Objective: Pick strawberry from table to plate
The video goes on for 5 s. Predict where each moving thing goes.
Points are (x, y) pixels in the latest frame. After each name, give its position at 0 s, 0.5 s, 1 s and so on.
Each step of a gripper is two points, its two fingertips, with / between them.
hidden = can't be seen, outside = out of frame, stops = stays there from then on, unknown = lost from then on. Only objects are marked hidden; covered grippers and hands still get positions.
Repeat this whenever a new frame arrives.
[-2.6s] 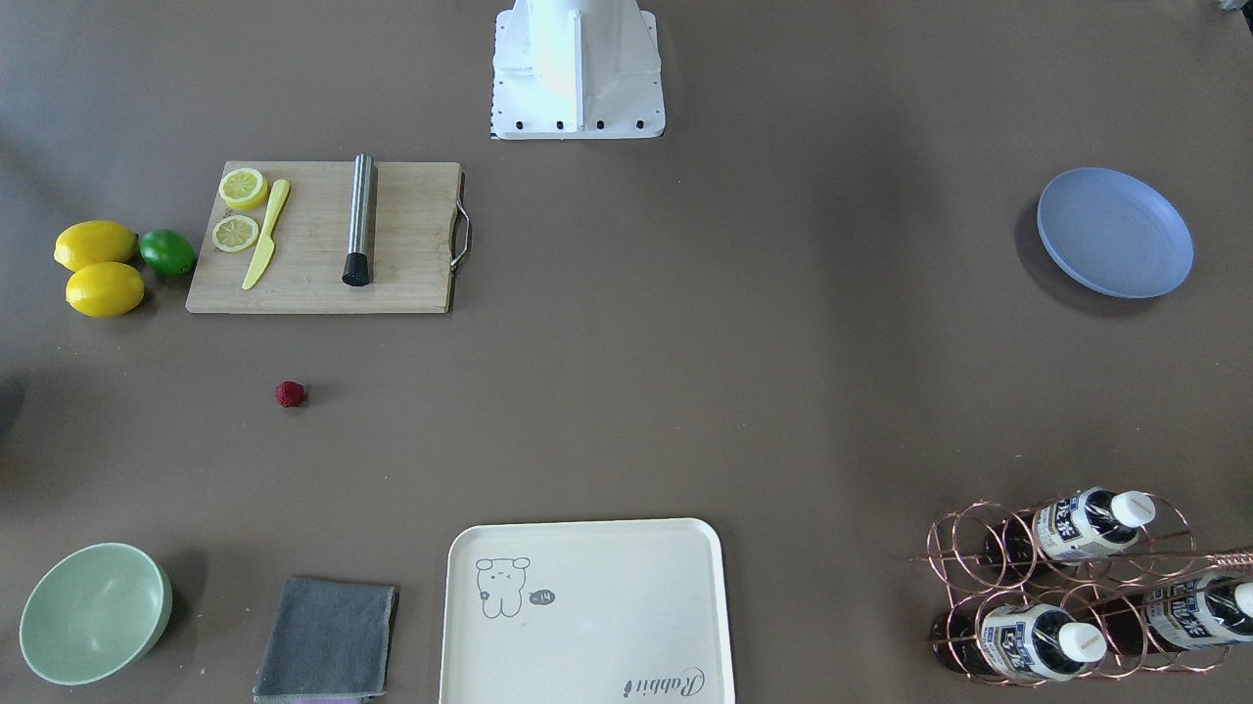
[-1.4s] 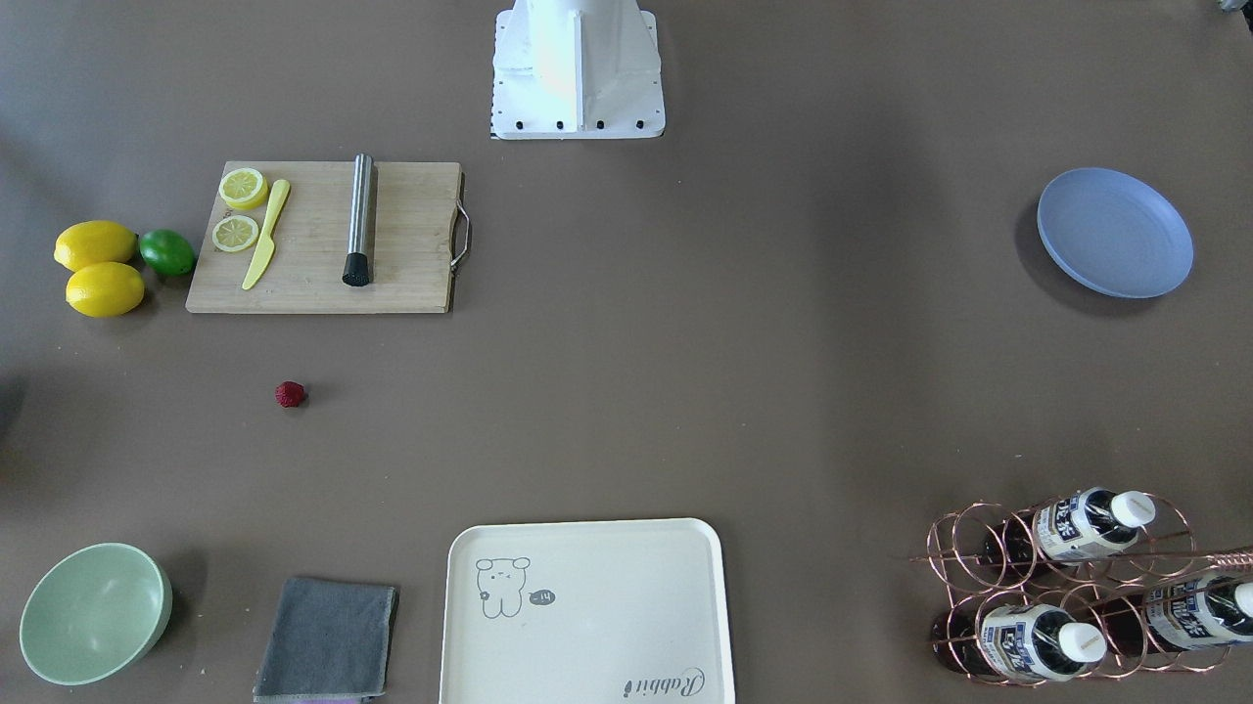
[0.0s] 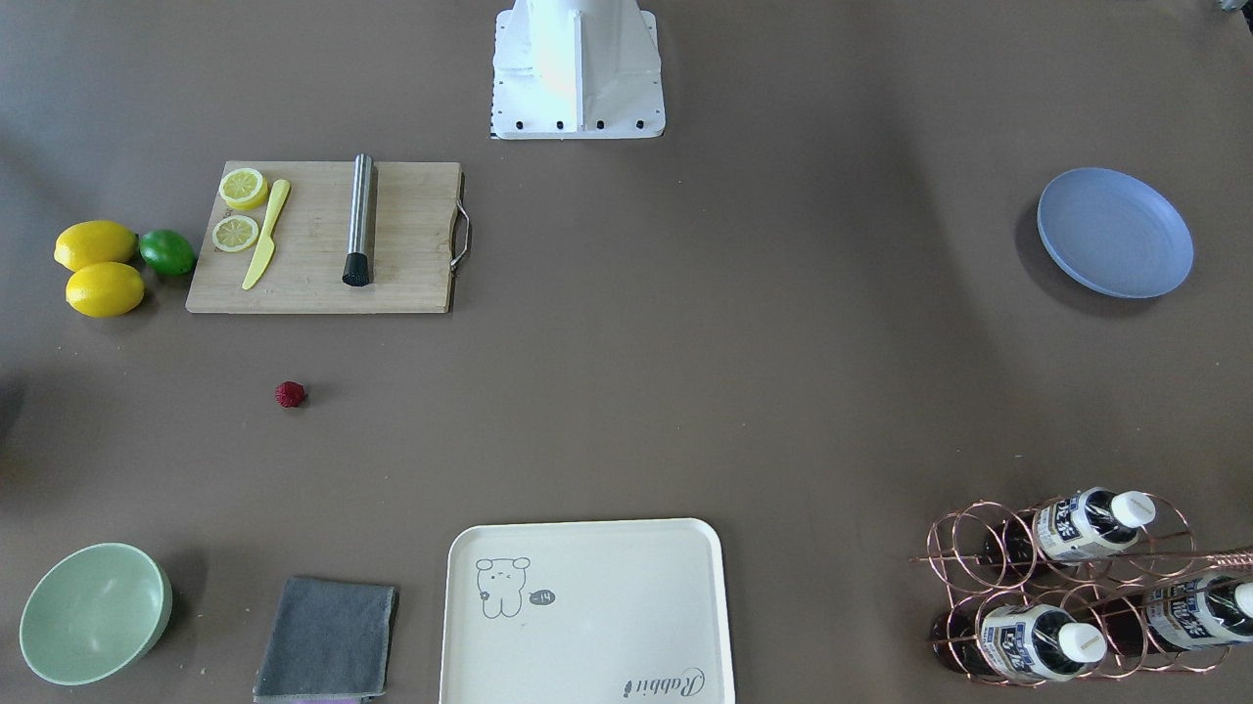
blue plate: (1114, 233) (1114, 233) (1114, 233) (1114, 233) (1114, 233) (1113, 233) (1086, 245) (1045, 260) (888, 294) (731, 328) (624, 352)
robot's left gripper: outside outside outside/(1229, 230) (1239, 245)/(1188, 227) (1210, 253)/(1161, 233) (1183, 255)/(1148, 238) (1144, 246)/(1143, 245) (1128, 272)/(1126, 272) (1045, 309)/(1043, 308) (815, 345)/(813, 345) (698, 365)/(696, 364)

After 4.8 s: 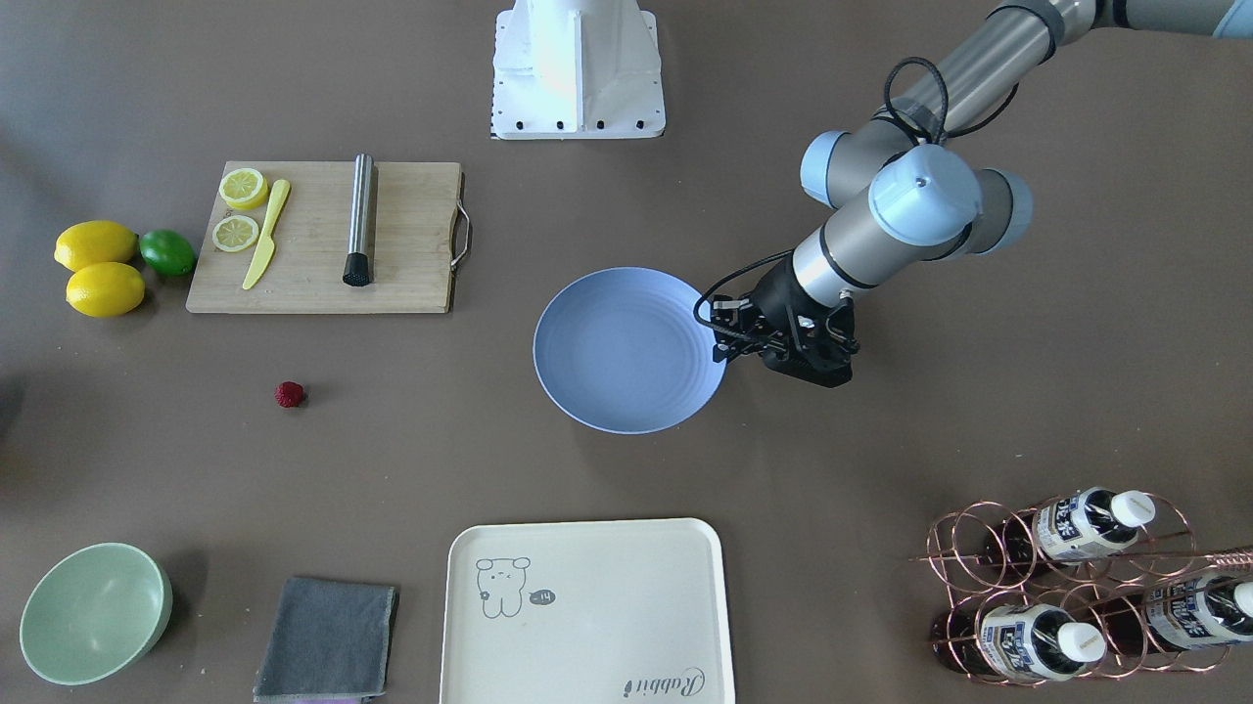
blue plate: (630, 350) (612, 355) (593, 361) stops
red strawberry: (290, 395) (290, 395) (290, 395) (290, 395) (290, 395) (290, 395) (290, 395) (290, 395) (309, 398) (331, 401) (440, 387)
robot's left gripper: (723, 357)/(720, 356) (682, 367)/(679, 367) (702, 374)/(675, 365) (892, 382)/(825, 362) (1136, 347)/(1064, 318) outside/(1238, 271) outside stops
robot's right gripper: outside outside outside outside (66, 369)/outside (204, 386)/(120, 400) (308, 395)/(232, 403) (326, 391)/(258, 399) (325, 398)/(273, 404) (341, 404)/(315, 407) (461, 399)/(436, 398)

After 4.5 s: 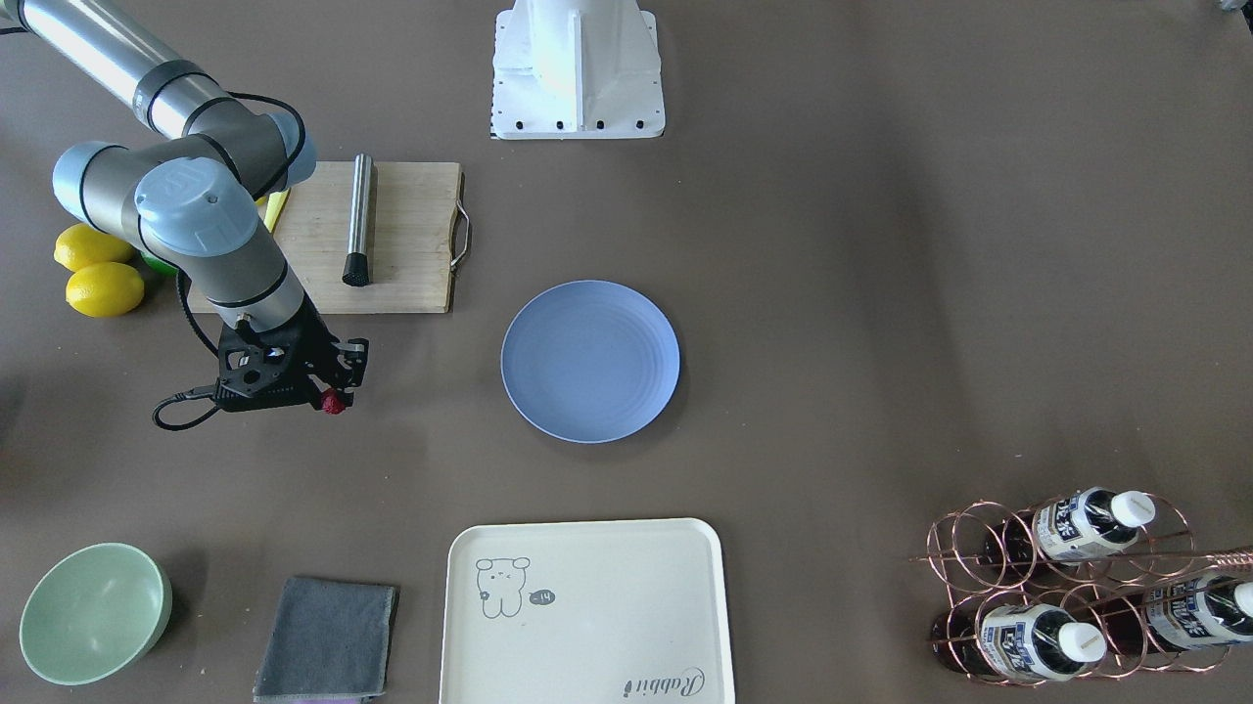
red strawberry: (333, 401) (450, 386) (559, 371) (579, 360) stops
robot's right gripper: (347, 405)/(321, 408) (475, 399)/(451, 397) (576, 376)/(552, 373) (594, 366)/(570, 364) (599, 364)/(576, 362) (612, 372)/(552, 369) (470, 452)/(393, 449) (112, 490)/(15, 501) outside outside outside

